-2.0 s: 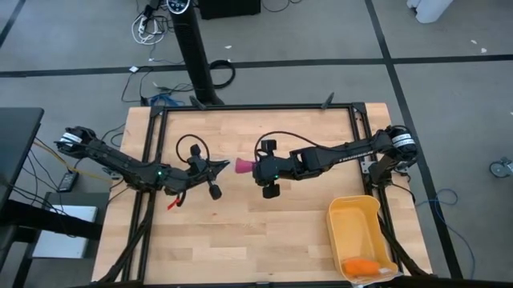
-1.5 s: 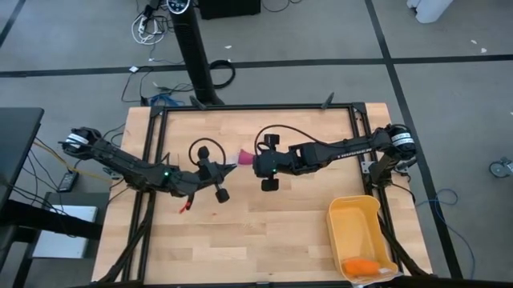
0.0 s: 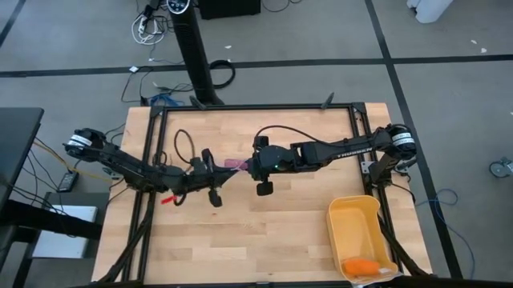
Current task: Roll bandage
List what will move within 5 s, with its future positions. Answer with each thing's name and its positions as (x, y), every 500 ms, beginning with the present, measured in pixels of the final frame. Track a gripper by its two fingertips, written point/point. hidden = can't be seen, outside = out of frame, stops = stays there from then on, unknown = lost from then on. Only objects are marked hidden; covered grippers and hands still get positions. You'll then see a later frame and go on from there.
pink bandage roll: (238, 165) (240, 174) (242, 184) (246, 176) (251, 165) (253, 173) (243, 175) (239, 175) (242, 175) (260, 173) (264, 172)
clear zip bag: (239, 166) (242, 169) (245, 173) (247, 170) (248, 166) (250, 168) (244, 170) (241, 170) (241, 170) (249, 168) (255, 169)
robot's left gripper: (238, 170)/(238, 170) (229, 168)/(229, 168) (230, 165)/(230, 165) (227, 165)/(227, 165) (230, 167)/(230, 167) (229, 163)/(229, 163) (225, 163)/(225, 163) (225, 165)/(225, 165) (225, 165)/(225, 165) (230, 159)/(231, 161) (239, 161)/(240, 165)
robot's right gripper: (244, 167)/(244, 164) (237, 167)/(236, 155) (262, 155)/(264, 137) (264, 172)/(265, 159) (265, 163)/(265, 162) (270, 165)/(271, 158) (273, 170)/(275, 158) (261, 171)/(261, 162) (259, 167)/(259, 166) (263, 165)/(263, 165) (269, 165)/(269, 165)

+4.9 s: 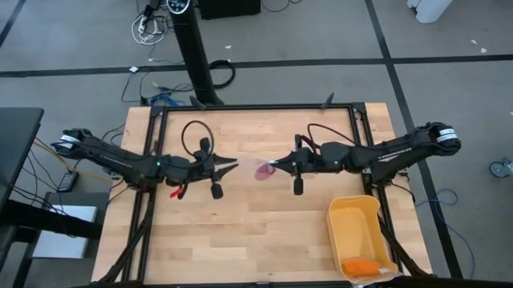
pink bandage roll: (265, 171) (258, 175) (254, 177) (254, 176) (257, 176) (260, 176) (261, 177) (260, 178) (258, 178) stops
robot's left gripper: (237, 160)/(238, 164) (248, 162)/(249, 168) (252, 165)/(252, 170) (254, 169)/(254, 174) (253, 168)/(253, 169) (250, 168)/(250, 170) (249, 169)/(249, 170) (248, 169)/(248, 170) (249, 169)/(249, 170) (250, 169)/(250, 171) (251, 163)/(253, 171)
robot's right gripper: (271, 164)/(271, 164) (258, 168)/(258, 168) (253, 170)/(253, 170) (253, 170)/(253, 170) (253, 170)/(253, 170) (253, 169)/(253, 169) (254, 169)/(254, 169) (255, 175)/(255, 168) (253, 173)/(253, 168) stops

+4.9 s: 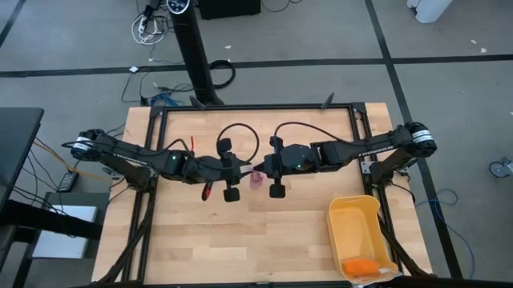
robot's left gripper: (251, 164)/(252, 170) (250, 167)/(251, 175) (250, 167)/(251, 170) (245, 166)/(246, 168) (246, 170)/(247, 171) (248, 171)/(248, 172) (246, 171)/(247, 172) (245, 171)/(245, 173) (244, 169)/(245, 176) (245, 169)/(245, 170) (240, 169)/(240, 170)

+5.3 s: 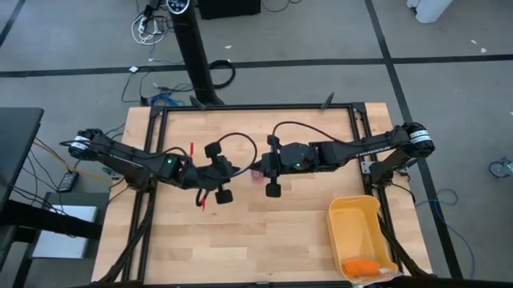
pink bandage roll: (257, 174) (256, 176) (256, 178) (256, 177) (255, 178) (254, 179) (253, 180) (251, 180) (250, 182) (247, 184) (239, 190)
clear zip bag: (252, 172) (250, 174) (250, 175) (250, 174) (249, 175) (248, 176) (247, 177) (244, 177) (242, 179) (239, 182) (234, 186)
robot's left gripper: (239, 169)/(239, 169) (242, 169)/(243, 176) (246, 170)/(246, 176) (244, 171)/(244, 172) (242, 171)/(242, 172) (237, 173)/(237, 175) (234, 175)/(235, 177) (231, 179)/(231, 180) (224, 180)/(224, 181) (219, 183)/(219, 184) (218, 184)/(219, 186)

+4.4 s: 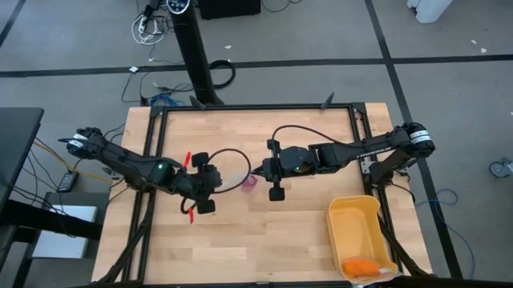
pink bandage roll: (248, 183) (240, 189) (232, 194) (244, 186) (256, 189) (258, 186) (257, 182) (280, 190) (310, 206) (342, 227) (355, 239)
clear zip bag: (240, 181) (235, 185) (230, 189) (238, 184) (251, 185) (253, 182) (253, 178) (275, 187) (306, 202) (340, 222) (355, 234)
robot's left gripper: (220, 183)/(220, 184) (219, 184)/(219, 185) (216, 186)/(216, 187) (220, 183)/(221, 185) (236, 181)/(236, 182) (241, 177)/(241, 178) (242, 168)/(242, 169) (241, 164)/(242, 170) (234, 160)/(235, 169) stops
robot's right gripper: (252, 172)/(252, 172) (253, 172)/(253, 172) (254, 174)/(253, 170) (252, 179)/(253, 166) (250, 183)/(250, 170) (254, 178)/(253, 167) (255, 171)/(255, 170) (267, 175)/(267, 175) (309, 201)/(309, 201) (349, 220)/(349, 220) (356, 228)/(356, 228)

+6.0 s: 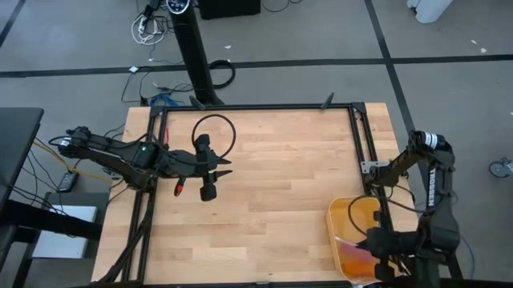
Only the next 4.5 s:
robot's left gripper: (231, 162)/(232, 170) (231, 162)/(232, 170) (231, 162)/(232, 170) (230, 163)/(231, 171) (230, 163)/(231, 171) (229, 165)/(230, 171) (228, 162)/(229, 168) (226, 164)/(227, 174) (226, 169)/(226, 179) (225, 175)/(225, 184)
robot's right gripper: (358, 246)/(358, 246) (358, 243)/(358, 243) (357, 242)/(358, 239) (356, 244)/(358, 237) (352, 228)/(353, 223) (349, 249)/(349, 249) (341, 218)/(342, 214) (334, 199)/(333, 189) (339, 204)/(337, 194) (335, 203)/(334, 201)

